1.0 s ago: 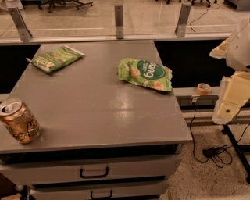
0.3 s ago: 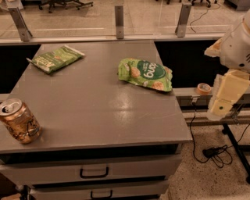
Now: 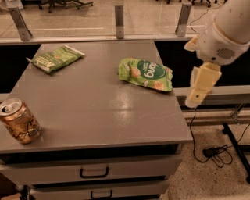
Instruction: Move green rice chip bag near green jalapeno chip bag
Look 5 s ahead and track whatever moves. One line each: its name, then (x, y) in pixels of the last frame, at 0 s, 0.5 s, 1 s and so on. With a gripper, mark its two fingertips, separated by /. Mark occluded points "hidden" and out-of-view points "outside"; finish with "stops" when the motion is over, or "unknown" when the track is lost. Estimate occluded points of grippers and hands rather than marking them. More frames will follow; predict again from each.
green rice chip bag: (145, 75) (145, 75) (145, 75) (145, 74) (145, 73) (145, 69) (148, 57) (150, 45) (147, 43) (134, 47) (116, 52)
robot gripper: (191, 104)/(186, 47) (161, 93)/(160, 46) (141, 89)/(145, 50) (136, 84)/(141, 57) (135, 81)/(139, 61) (137, 74)/(140, 59) (140, 61)/(143, 47) (142, 48)/(145, 35) (140, 46)/(143, 34) (128, 50)/(130, 37) (110, 55)/(113, 41)

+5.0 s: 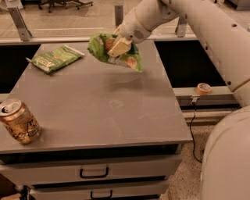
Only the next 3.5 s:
green rice chip bag: (116, 52) (96, 56) (80, 62) (76, 64) (76, 67) stops
robot gripper: (110, 55)/(113, 41) (91, 59)/(93, 45) (75, 64)/(78, 50) (70, 67)/(72, 53) (69, 73)/(72, 49) (74, 73)/(79, 38) (91, 58)/(98, 20) (102, 49)/(112, 7)

